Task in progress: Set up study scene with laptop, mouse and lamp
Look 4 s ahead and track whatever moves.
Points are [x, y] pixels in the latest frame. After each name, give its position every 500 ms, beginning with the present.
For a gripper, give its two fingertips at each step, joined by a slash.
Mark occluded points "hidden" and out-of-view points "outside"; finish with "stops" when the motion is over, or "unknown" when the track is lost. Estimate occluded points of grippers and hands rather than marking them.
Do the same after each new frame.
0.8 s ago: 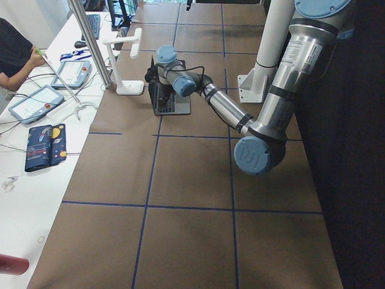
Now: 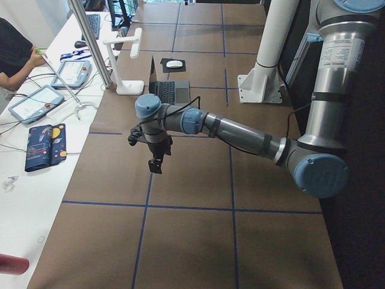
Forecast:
robot's left gripper: [159, 170]/[168, 153] [170, 199]/[175, 179] [175, 210]/[177, 189] [169, 209]/[171, 188] [173, 218]/[175, 196] [179, 224]/[180, 202] [177, 221]/[179, 199] [171, 217]/[174, 195] [163, 214]/[168, 193]
robot's right gripper: [188, 5]/[186, 0] [186, 6]/[184, 1] [187, 5]/[185, 1] [191, 6]/[189, 2] [192, 7]/[190, 2] [194, 8]/[192, 3] [196, 12]/[194, 7] stops

